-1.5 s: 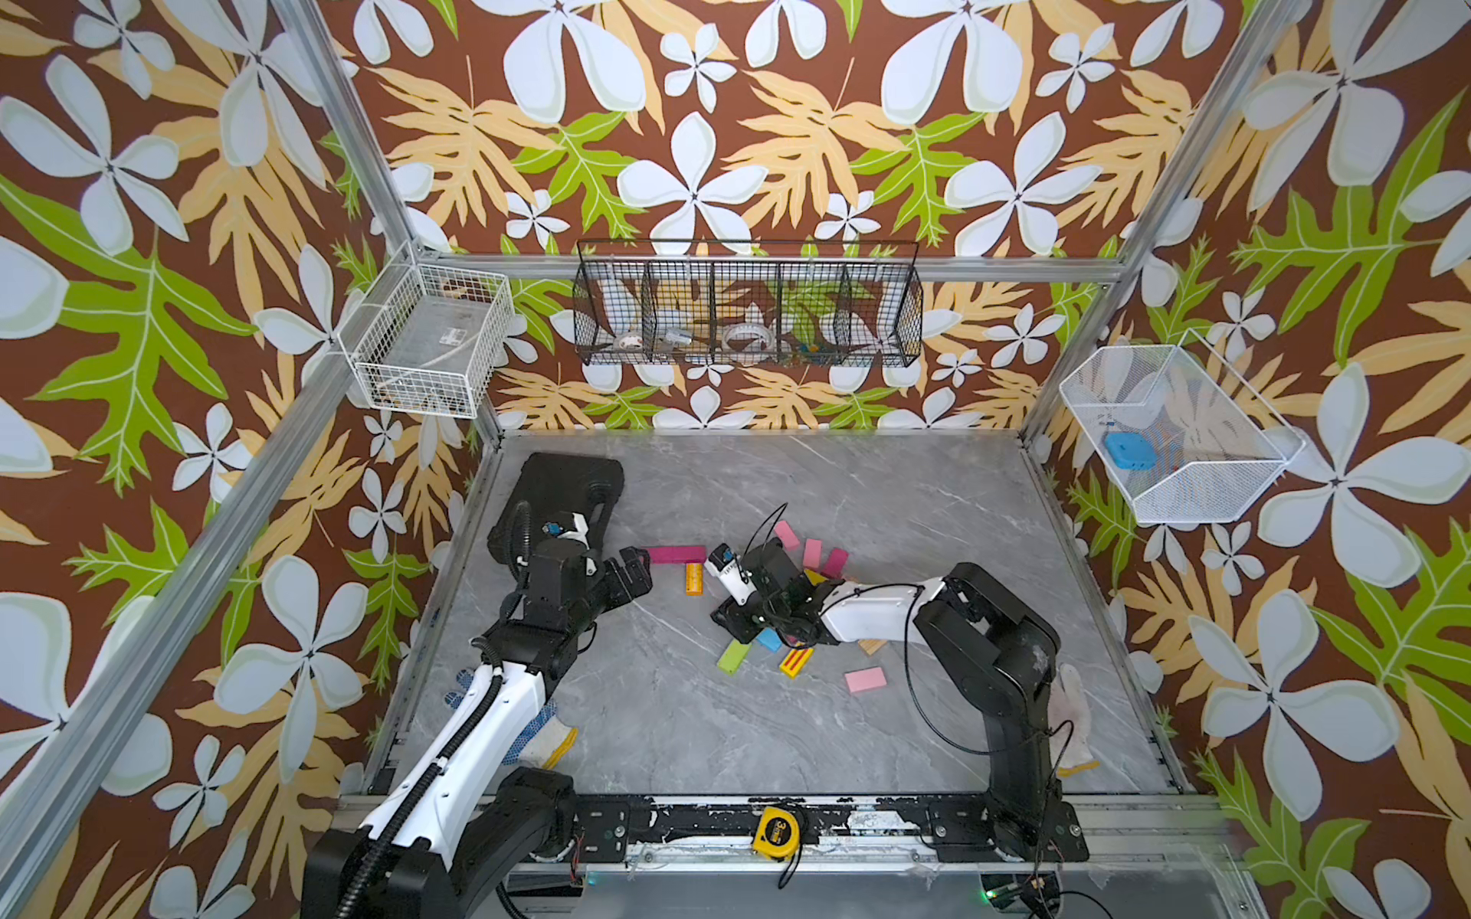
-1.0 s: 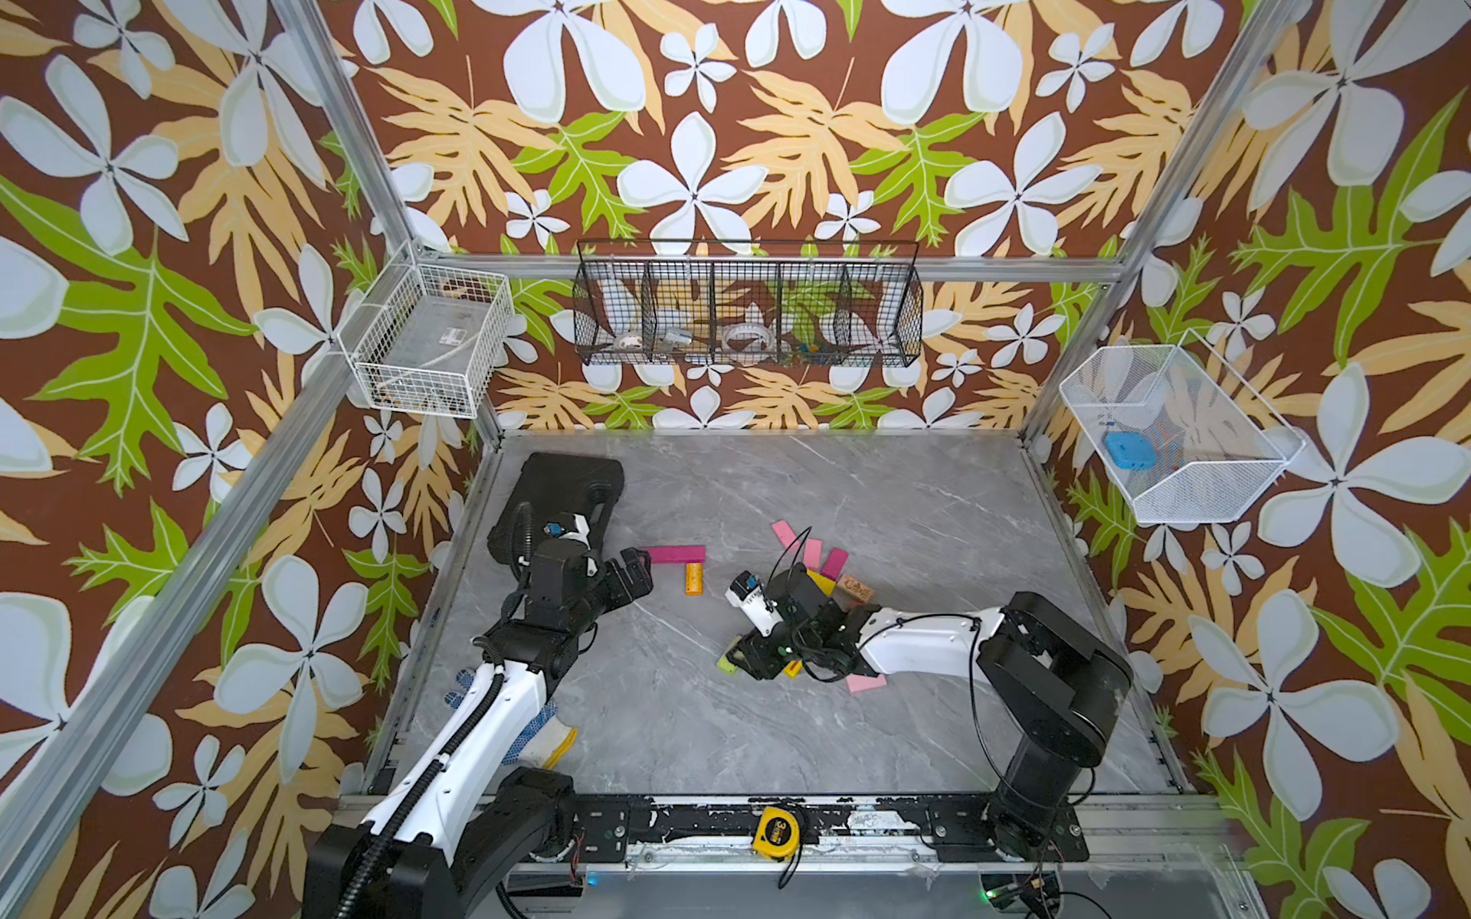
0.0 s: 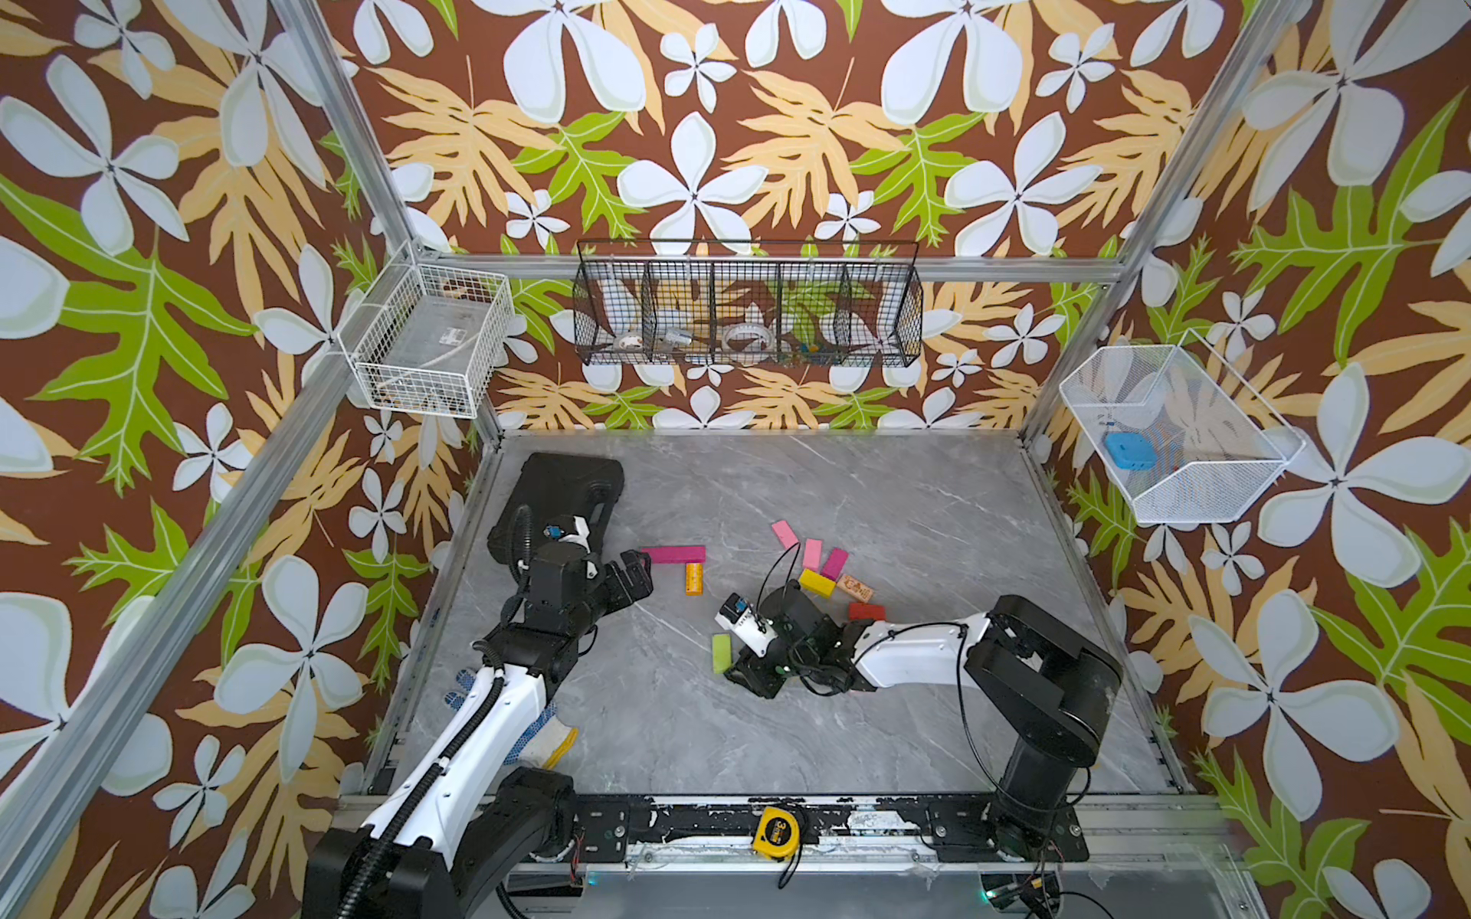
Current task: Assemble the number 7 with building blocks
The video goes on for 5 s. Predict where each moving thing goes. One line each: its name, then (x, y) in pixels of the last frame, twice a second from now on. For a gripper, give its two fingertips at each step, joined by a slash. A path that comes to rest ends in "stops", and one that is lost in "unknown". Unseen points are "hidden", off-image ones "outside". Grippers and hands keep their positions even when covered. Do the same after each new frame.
green block: (722, 652) (713, 641) (705, 630) (698, 619) stops
light blue block: hidden hidden hidden hidden (772, 639) (772, 639) hidden hidden (779, 652) (741, 659) (732, 658)
robot's right gripper: (729, 676)/(743, 658) (722, 666)/(734, 643) (706, 655)/(717, 632) (702, 639)/(713, 617) (700, 633)/(710, 612) (706, 636)/(717, 612) (752, 650)/(767, 627) (774, 658)/(790, 636) (783, 670)/(793, 657) (731, 670)/(741, 660) (718, 669)/(736, 653)

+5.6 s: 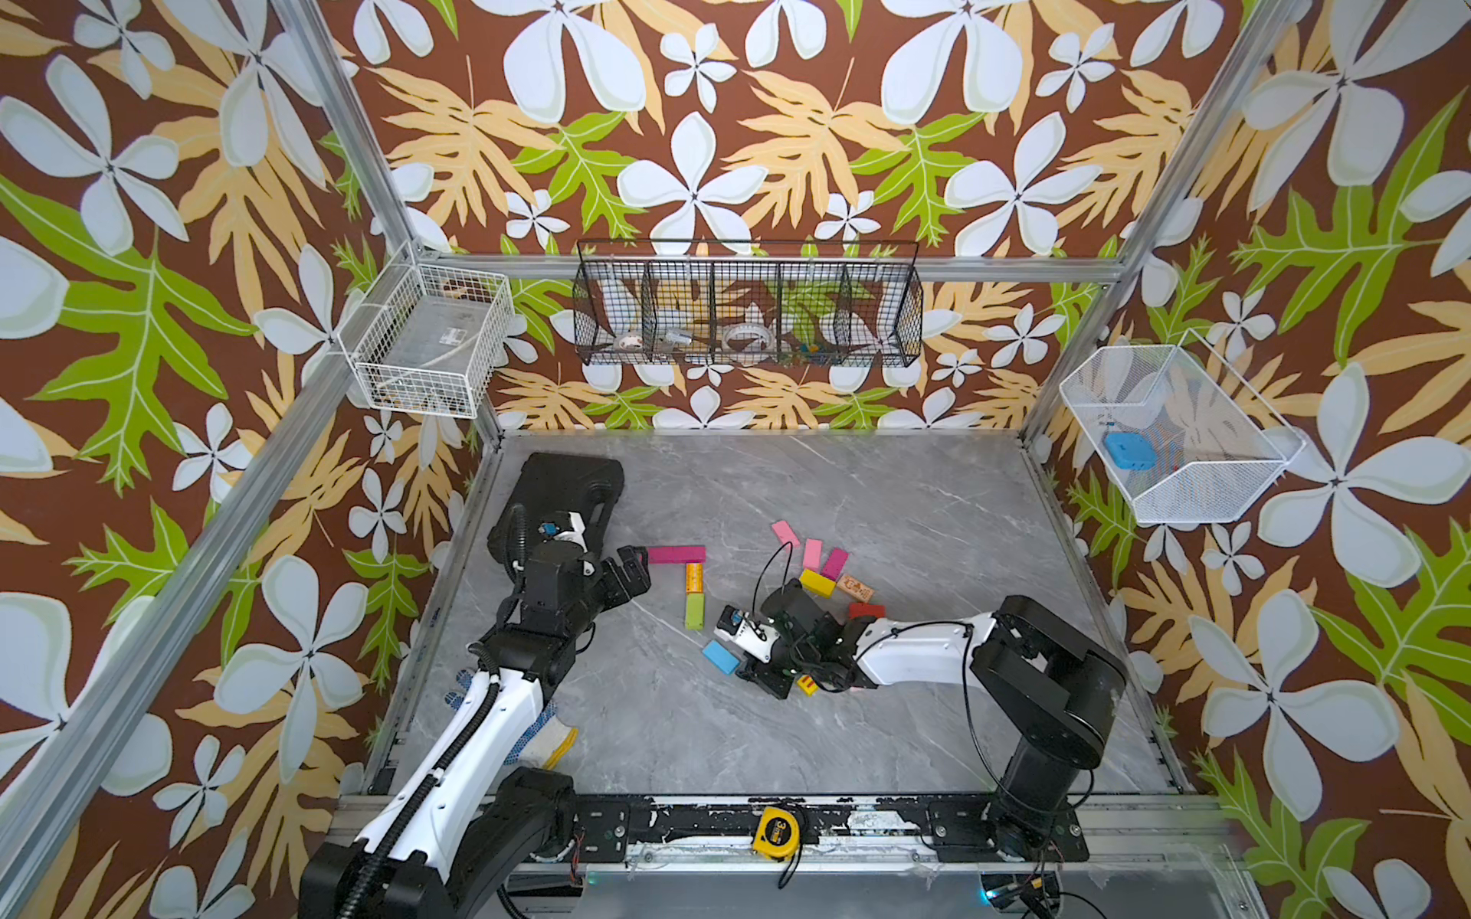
light blue block: (722, 657) (712, 652) (706, 652) (703, 649) (700, 647) (696, 645) stops
robot's right gripper: (740, 675)/(747, 658) (723, 674)/(726, 656) (716, 674)/(720, 653) (711, 672)/(719, 653) (704, 669)/(714, 652) (699, 664)/(709, 648) (699, 663)/(712, 647) stops

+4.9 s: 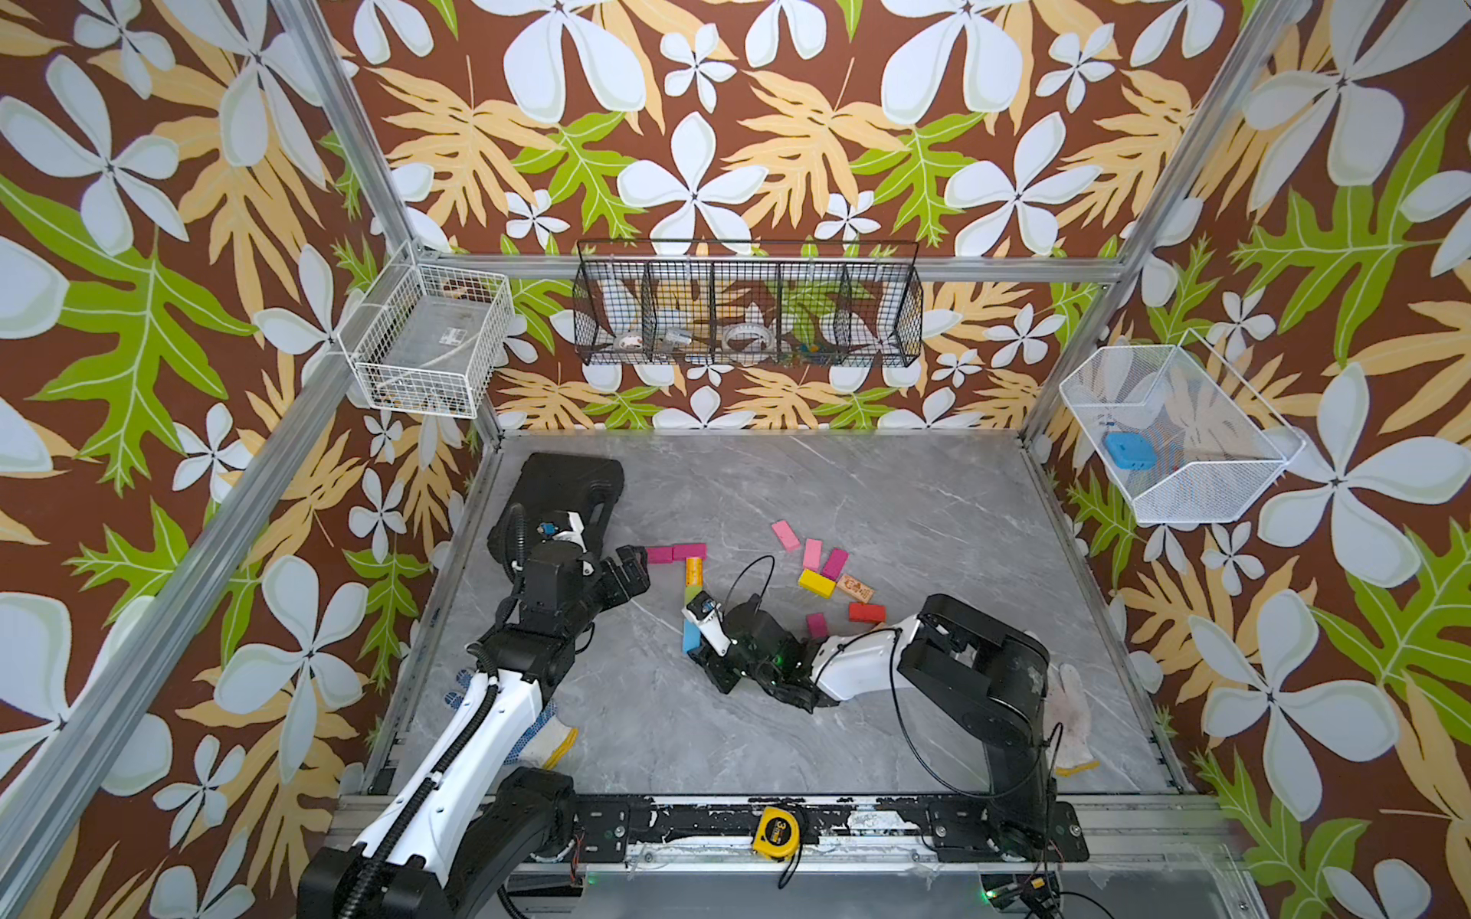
robot's left gripper: (592, 572)/(643, 552) (592, 573)/(643, 552) (600, 575)/(645, 556) (624, 558)/(644, 549) (634, 555)/(644, 550) (634, 576)/(648, 571) (644, 572)/(657, 568) (647, 565)/(660, 561) (641, 567)/(654, 563) (630, 561)/(639, 558) (627, 551)/(635, 548)
robot's right gripper: (692, 654)/(704, 641) (693, 657)/(707, 641) (724, 648)/(739, 630) (722, 582)/(737, 570) (727, 562)/(740, 553) (730, 563)/(743, 554) (731, 568)/(744, 558) (731, 570)/(744, 560) (727, 560)/(738, 552) (704, 536)/(714, 529) (688, 527)/(697, 521)

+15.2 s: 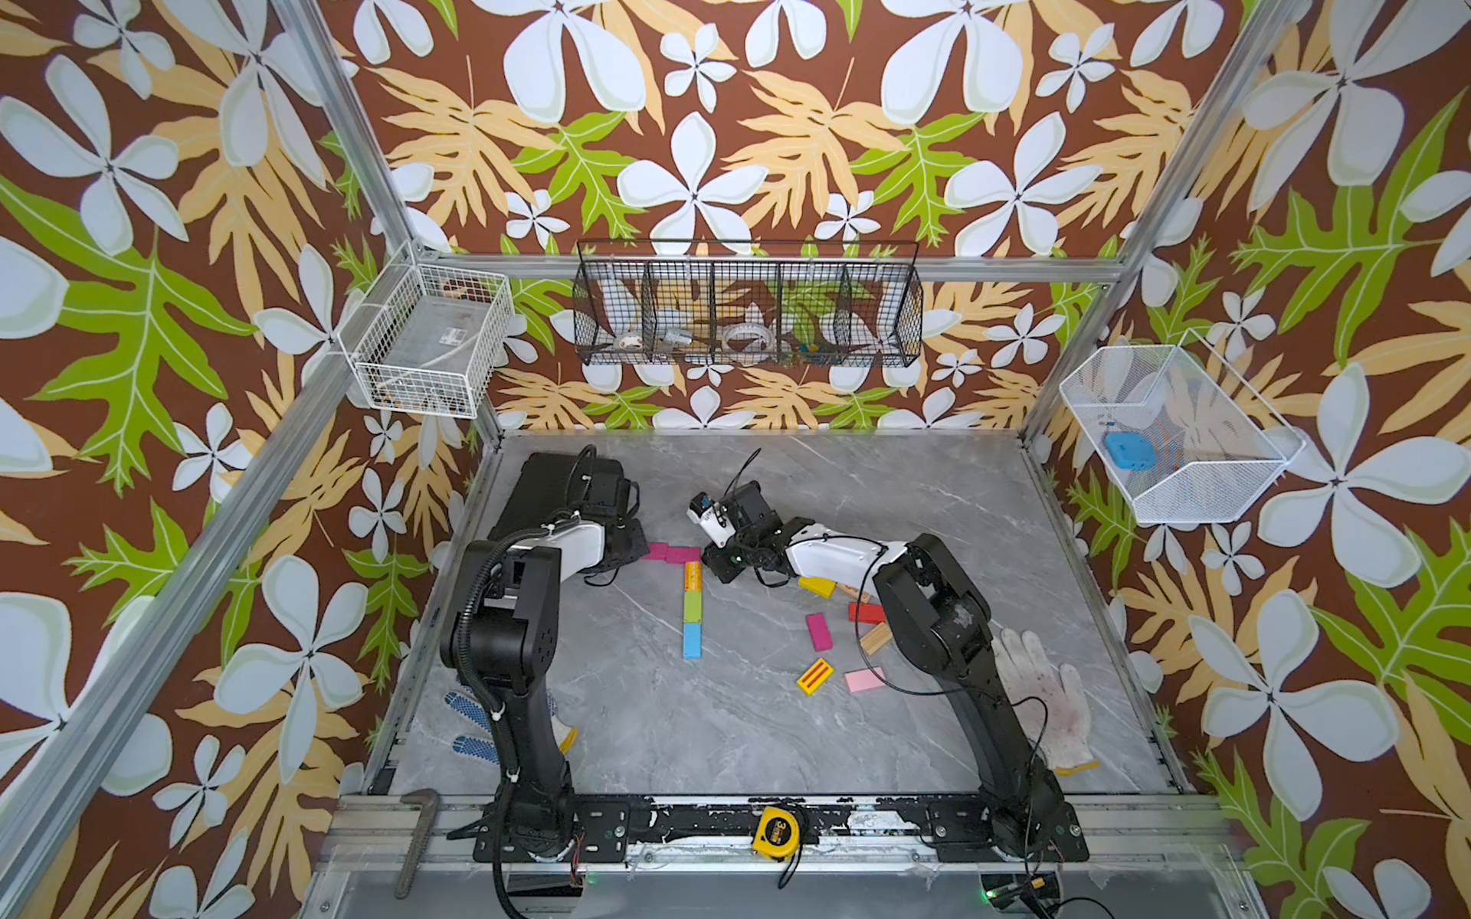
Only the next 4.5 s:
robot's left gripper: (624, 551)/(629, 550) (623, 538)/(627, 536) (656, 515)/(661, 513) (670, 519)/(675, 518) (667, 529)/(672, 528) stops
robot's right gripper: (703, 561)/(711, 555) (720, 560)/(728, 554) (735, 568)/(744, 561) stops

